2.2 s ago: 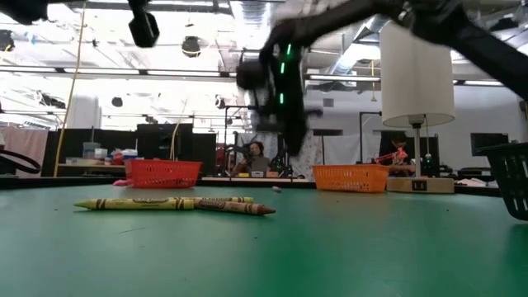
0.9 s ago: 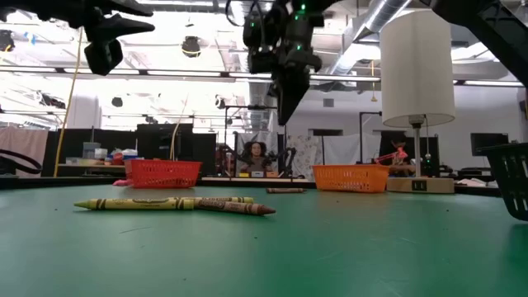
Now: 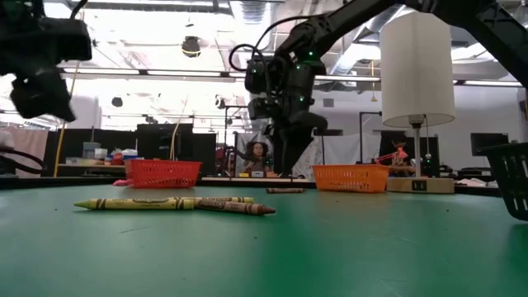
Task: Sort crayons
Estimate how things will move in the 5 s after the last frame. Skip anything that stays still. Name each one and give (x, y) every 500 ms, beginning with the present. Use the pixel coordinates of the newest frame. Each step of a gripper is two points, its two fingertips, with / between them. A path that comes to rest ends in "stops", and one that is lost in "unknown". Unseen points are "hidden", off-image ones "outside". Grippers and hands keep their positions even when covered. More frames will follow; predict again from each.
red crayon: (285, 191) (285, 191) (286, 190) (287, 189) (276, 179) (214, 117) (172, 103) (167, 130) (172, 148) hidden hidden
robot's left gripper: (74, 118)/(71, 101) (38, 151)/(33, 137) (37, 158)/(32, 145) (37, 158)/(33, 145) (33, 161)/(28, 148) (34, 161)/(28, 148) (34, 162)/(27, 151) (33, 163)/(26, 152) (37, 162)/(29, 152) stops
robot's right gripper: (284, 172)/(277, 172) (285, 183)/(277, 181) (287, 192)/(280, 189) (287, 191)/(286, 191) (280, 183)/(280, 183) (200, 110)/(200, 110) (174, 103)/(174, 103) (167, 134)/(167, 134) (176, 146)/(178, 146) (174, 141)/(179, 142) (198, 51)/(201, 53)

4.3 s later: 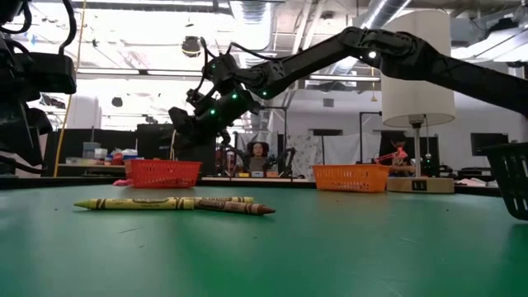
orange-brown crayon: (235, 207) (235, 207) (235, 207) (235, 207) (235, 207) (235, 207) (235, 207) (235, 207) (235, 207) (248, 206) (301, 201)
robot's left gripper: (37, 162)/(30, 152) (38, 162)/(30, 152) (43, 161)/(35, 151) (44, 161)/(36, 151) (45, 160)/(34, 152) (46, 160)/(33, 152) (64, 151)/(56, 141) (67, 151)/(66, 141) (61, 154)/(58, 144) stops
robot's right gripper: (175, 146)/(180, 147) (181, 92)/(185, 93) (227, 7)/(229, 10) outside (226, 102)/(229, 107) (194, 136)/(201, 137) (268, 123)/(268, 123) (292, 135)/(292, 139) (231, 140)/(235, 145) (210, 166)/(224, 173) (196, 211)/(216, 210)

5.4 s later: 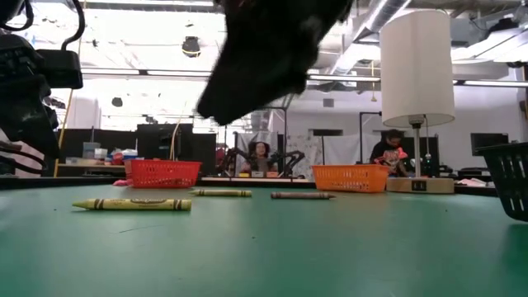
yellow crayon: (221, 193) (223, 191) (224, 189) (225, 189) (228, 188) stops
robot's right gripper: (201, 119)/(216, 127) (223, 139)/(228, 139) (218, 155)/(223, 156) (205, 177)/(212, 176) (216, 189)/(222, 188) (214, 147)/(219, 147) (227, 152)/(231, 153) (237, 180)/(240, 180) (242, 184)/(246, 183) (233, 184)/(235, 185) (238, 177)/(238, 177)

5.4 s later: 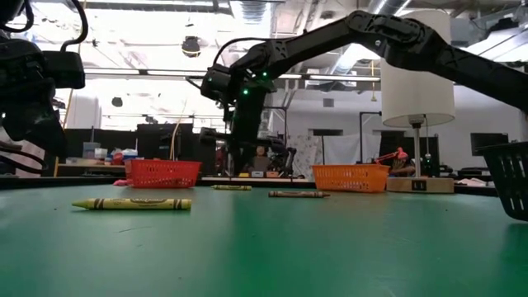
yellow crayon: (231, 188) (210, 188) (190, 188) (170, 188) (156, 188) (141, 187) stops
robot's left gripper: (67, 154)/(66, 145) (67, 155)/(65, 146) (56, 159)/(53, 150) (54, 160)/(51, 150) (48, 162)/(44, 153) (57, 161)/(55, 152) (106, 134)/(106, 134) (126, 153)/(126, 153) (108, 104)/(108, 104) (105, 115)/(105, 115) (111, 147)/(111, 147)
robot's right gripper: (236, 173)/(236, 173) (240, 186)/(240, 186) (226, 189)/(226, 189) (168, 142)/(175, 144) (148, 168)/(166, 173) (145, 175)/(160, 179) (193, 31)/(193, 31) (240, 43)/(240, 44) (195, 83)/(195, 83) (175, 91)/(175, 91) outside

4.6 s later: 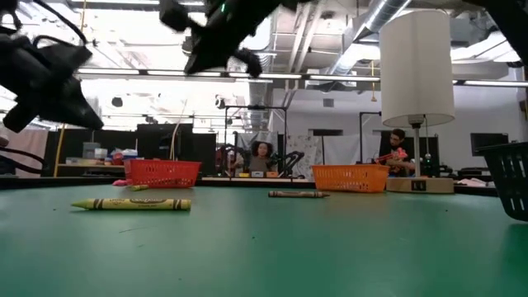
yellow crayon: (139, 187) (139, 187) (139, 187) (139, 188) (153, 189) (177, 190) (193, 190) (208, 191) (220, 191) (227, 191) (234, 191)
robot's left gripper: (104, 123)/(104, 123) (120, 151)/(120, 151) (134, 173)/(134, 173) (137, 186)/(137, 186) (145, 189)/(145, 189) (147, 169)/(147, 169) (132, 27)/(132, 27) outside outside outside outside
robot's right gripper: (186, 76)/(186, 76) outside outside outside outside outside (236, 80)/(253, 92) (220, 125)/(240, 136) (213, 166)/(234, 170) (222, 188)/(244, 190) (235, 207)/(244, 207)

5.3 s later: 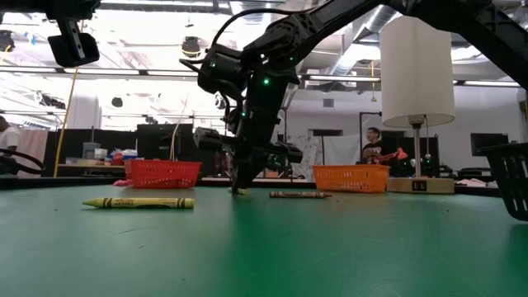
yellow crayon: (238, 191) (229, 183) (228, 106) hidden hidden hidden hidden hidden hidden hidden hidden
robot's left gripper: outside outside outside (118, 3)/(118, 3) (122, 19)/(122, 19) (123, 32)/(123, 32) (124, 37)/(124, 37) (130, 42)/(130, 41) (131, 43)/(131, 43) (129, 49)/(129, 49) (130, 50)/(130, 50)
robot's right gripper: (239, 208)/(239, 208) (227, 185)/(227, 185) (229, 107)/(229, 107) outside outside outside outside outside outside outside (347, 42)/(348, 56)

